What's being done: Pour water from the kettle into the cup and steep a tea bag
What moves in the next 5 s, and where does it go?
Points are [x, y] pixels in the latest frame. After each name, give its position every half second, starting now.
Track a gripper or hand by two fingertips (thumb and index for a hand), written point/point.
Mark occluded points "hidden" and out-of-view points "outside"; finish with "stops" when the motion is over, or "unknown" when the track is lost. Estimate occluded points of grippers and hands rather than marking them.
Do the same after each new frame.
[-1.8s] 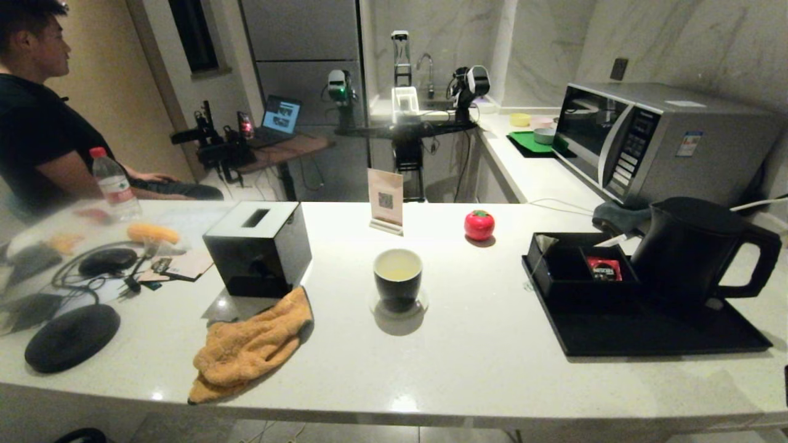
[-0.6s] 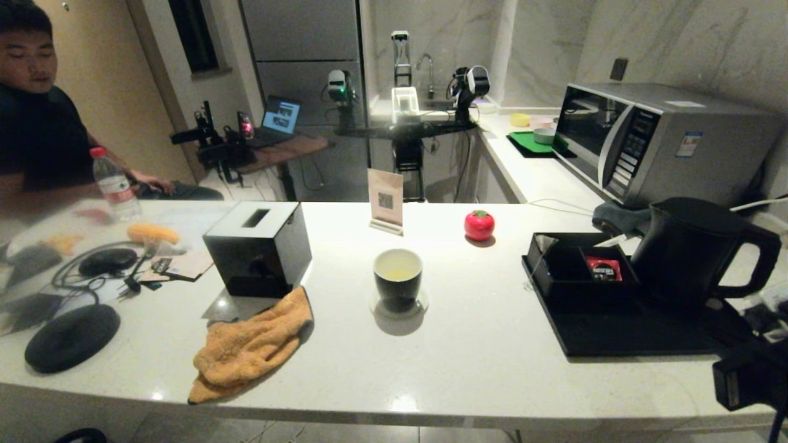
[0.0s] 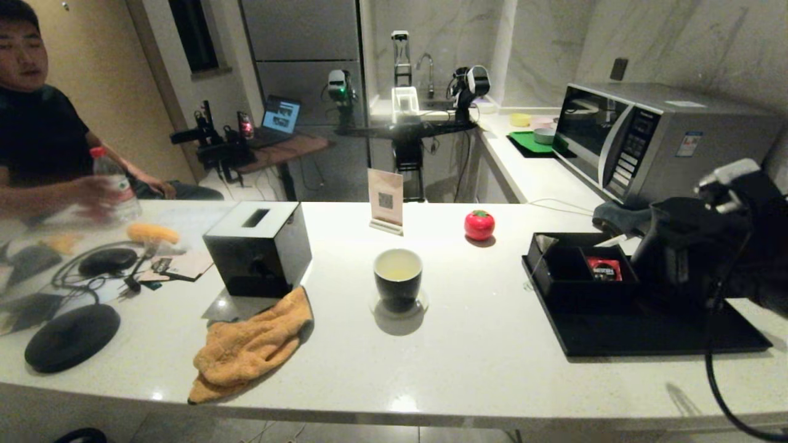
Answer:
plastic water bottle: [114, 185] [115, 148] [126, 156] [126, 129] [107, 78] [95, 53] [100, 82] [109, 125] [111, 149] stops
hand on the left: [111, 180]/[126, 185] [121, 141]/[130, 147] [128, 144]/[139, 149] [126, 117]/[129, 118] [104, 72]/[98, 63] [87, 52]/[82, 40] [96, 78]/[96, 72] [111, 116]/[117, 117] [115, 139]/[125, 144] [104, 139]/[115, 144] [111, 141]/[123, 146]
hand on the right: [161, 187]/[174, 191] [109, 121]/[121, 119] [118, 127]/[132, 127] [127, 140]/[139, 142] [119, 146]/[131, 150] [119, 146]/[133, 151] [117, 139]/[130, 142] [114, 131]/[127, 129] [109, 125]/[121, 121] [102, 123]/[114, 118] [111, 128]/[123, 125]
robot's right gripper: [658, 226]/[660, 225] [609, 179]/[610, 178] [571, 189]/[572, 189] [556, 199]/[557, 199] [547, 217]/[569, 214] [540, 225]/[580, 221] [534, 232]/[580, 228] [527, 237]/[577, 234] [525, 239]/[575, 235] [528, 238]/[570, 235] [545, 237]/[547, 237]

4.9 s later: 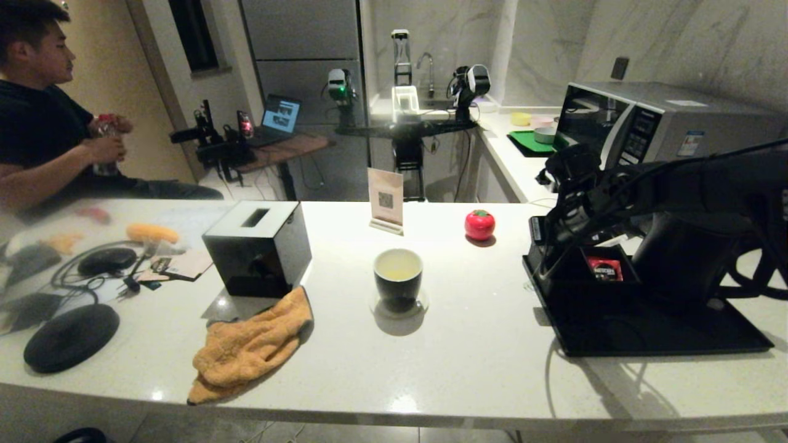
tea bag with string and tag: [545, 244] [545, 244] [548, 239] [552, 223] [548, 199] [525, 178] [483, 173] [451, 176] [437, 178] stops
plastic water bottle: [105, 145] [123, 174] stops
hand on the left: [110, 137]/[121, 141] [123, 171]/[136, 174] [109, 167]/[120, 172] [114, 180]/[125, 186] [116, 183]/[128, 191] [155, 153]/[165, 156] [154, 125]/[163, 127] [189, 118]/[198, 123] [248, 113]/[256, 118] [252, 116]/[258, 121] [252, 121]/[258, 126]
hand on the right: [107, 122]/[119, 118] [134, 170]/[146, 174] [140, 176]/[152, 182] [141, 177]/[154, 184] [150, 178]/[162, 186] [158, 149]/[169, 151] [155, 133]/[164, 133] [196, 127]/[204, 132] [247, 108]/[256, 114] [250, 110]/[259, 117] [251, 116]/[258, 121]
robot's left gripper: outside outside outside outside outside outside outside outside outside outside [42, 364]/[43, 365]
robot's right gripper: [541, 238]/[551, 237] [546, 237]/[548, 236] [549, 229]/[551, 229] [553, 206]/[555, 206] [544, 185]/[546, 185] [518, 163]/[520, 163] [463, 156]/[465, 156] [436, 154]/[438, 154] [421, 160]/[423, 159] [418, 158]/[420, 157] [411, 151]/[413, 150]

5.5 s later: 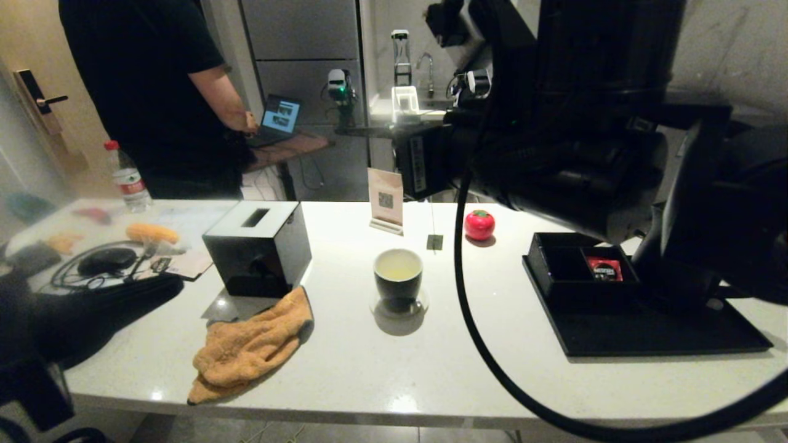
tea bag with string and tag: [431, 165] [419, 165] [410, 173] [407, 177] [407, 178] [407, 178] [408, 171] [406, 168] [401, 169] [395, 171] [390, 176]
hand on the left: [251, 121]/[257, 126] [249, 118]/[255, 124] [246, 106]/[253, 109] [250, 89]/[257, 88] [253, 87]/[260, 88] [256, 86]/[263, 88] [254, 93]/[261, 94] [254, 97]/[261, 98] [253, 98]/[260, 100] [252, 100]/[259, 102] [251, 106]/[259, 109]
hand on the right: [250, 114]/[256, 119] [248, 111]/[255, 117] [244, 95]/[251, 99] [246, 81]/[254, 81] [250, 81]/[257, 80] [253, 83]/[261, 82] [233, 108]/[242, 110] [230, 115]/[239, 117] stops
robot's left gripper: [188, 282]/[189, 283] [314, 239]/[315, 240] [353, 228]/[355, 229] [358, 233]/[381, 242] [362, 230]/[402, 246] [368, 225]/[414, 245] [374, 231]/[423, 253] [378, 226]/[428, 250] stops
robot's right gripper: [407, 134]/[409, 133] [400, 136]/[402, 136] [390, 145]/[392, 144] [390, 153]/[392, 152] [391, 155]/[393, 155] [390, 152]/[392, 151] [392, 146]/[395, 145] [391, 143]/[393, 142] [385, 141]/[387, 141] [374, 145]/[377, 144] [369, 148]/[372, 147]

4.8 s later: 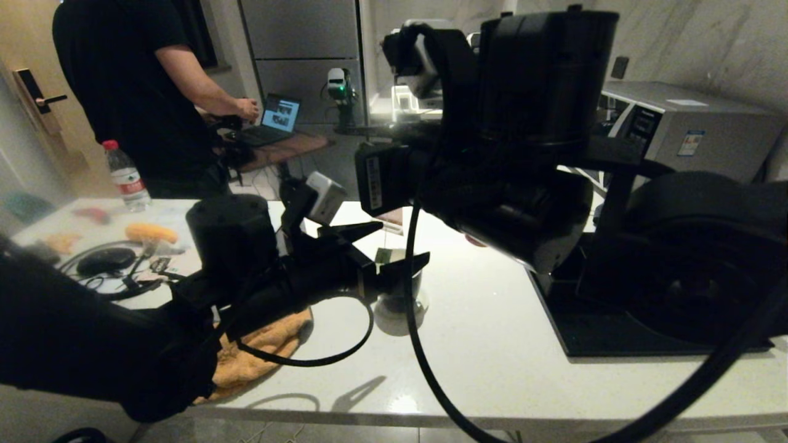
tea bag with string and tag: [390, 176] [390, 177] [390, 178] [391, 181] [392, 182] hidden [384, 215] [388, 229] [395, 249] [400, 266] [402, 282]
hand on the left: [251, 103]/[259, 106] [252, 111]/[259, 114] [252, 118]/[260, 122] [251, 120]/[258, 124] [249, 121]/[256, 126] [248, 121]/[255, 126] [248, 120]/[255, 125] [252, 103]/[260, 104] [259, 88]/[268, 86] [264, 87]/[272, 84] [253, 88]/[261, 89]
hand on the right: [230, 119]/[239, 123] [239, 118]/[248, 120] [248, 116]/[257, 117] [249, 112]/[258, 116] [250, 110]/[259, 116] [249, 110]/[257, 117] [246, 111]/[254, 115] [249, 97]/[257, 95] [256, 85]/[264, 81] [261, 85]/[270, 81] [272, 87]/[280, 83]
robot's left gripper: [380, 227]/[430, 252] [383, 225]/[425, 246] [402, 238]/[404, 239] [401, 235]/[403, 236] [394, 231]/[395, 232] [393, 232]/[395, 232] [394, 234]/[395, 235] stops
robot's right gripper: [370, 146]/[373, 145] [367, 153]/[370, 152] [369, 151]/[371, 150] [370, 147]/[372, 147] [378, 172]/[380, 171] [384, 163]/[387, 163] [390, 187]/[392, 186] [389, 223]/[392, 222] [404, 246]/[407, 245] [409, 256]/[411, 254] [407, 278]/[410, 276]

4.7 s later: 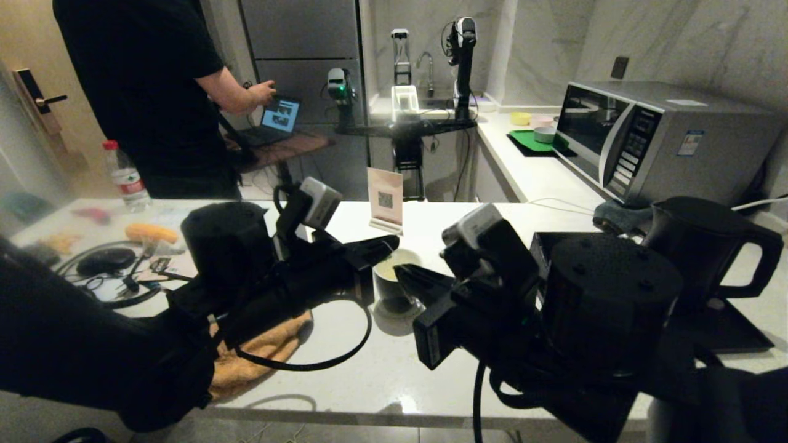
tea bag with string and tag: [400, 274] [404, 289] [404, 295] [402, 297] [380, 309] [351, 339] [355, 339] [393, 314] [360, 342] [397, 323] [362, 338]
hand on the left: [266, 87]/[275, 85] [242, 89]/[250, 92] [234, 90]/[241, 95] [234, 91]/[241, 96] [234, 92]/[241, 97] [234, 92]/[241, 97] outside outside outside outside [239, 97]/[246, 103]
hand on the right: [264, 85]/[272, 81] [280, 89]/[288, 85] [288, 92]/[296, 88] [291, 94]/[300, 91] [295, 97]/[304, 94] [294, 97]/[303, 94] [289, 92]/[297, 88] [275, 88]/[283, 84] [267, 88]/[274, 87] [272, 101]/[279, 106] [281, 112]/[289, 117]
robot's left gripper: [396, 240]/[397, 240] [396, 240]/[397, 240] [395, 239]/[397, 240] [393, 241]/[395, 242] [389, 243]/[390, 244] [381, 245]/[383, 246] [378, 239]/[379, 240] [373, 245]/[374, 246] [371, 256]/[372, 256] [366, 270]/[367, 270] [365, 265]/[366, 265]
robot's right gripper: [406, 269]/[408, 268] [396, 284]/[420, 267] [383, 295]/[435, 258] [386, 308]/[447, 261] [389, 295]/[457, 249] [437, 218]/[512, 195] [548, 161]/[593, 157] [755, 138]/[758, 139] outside outside outside

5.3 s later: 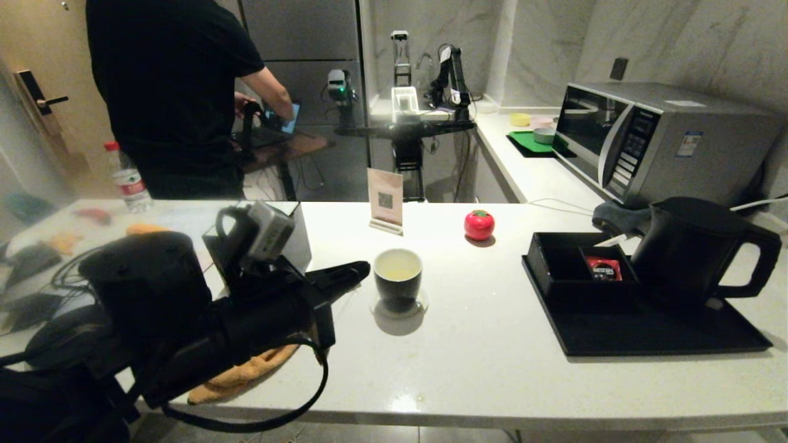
tea bag with string and tag: [320, 348] [373, 333] [408, 304] [405, 295] [384, 285] [405, 278] [414, 278] [398, 274] [392, 265] [399, 267] [400, 266]
hand on the right: [286, 114]/[293, 119] [291, 112]/[299, 117] [283, 94]/[291, 93] [274, 86]/[281, 80] [274, 77]/[281, 70] [286, 77]/[293, 70] [296, 80]/[304, 76] [301, 83]/[309, 82] [303, 85]/[311, 85] [303, 86]/[312, 86] [293, 81]/[302, 80]
robot's left gripper: [366, 266]/[368, 267] [369, 259]/[370, 260] [382, 236]/[383, 237] [397, 222]/[398, 222] [405, 219]/[406, 220] [405, 216]/[407, 216] [404, 209]/[405, 209] [395, 202]/[396, 202] [396, 196]/[397, 196] [398, 208]/[399, 208] [396, 206]/[397, 206]

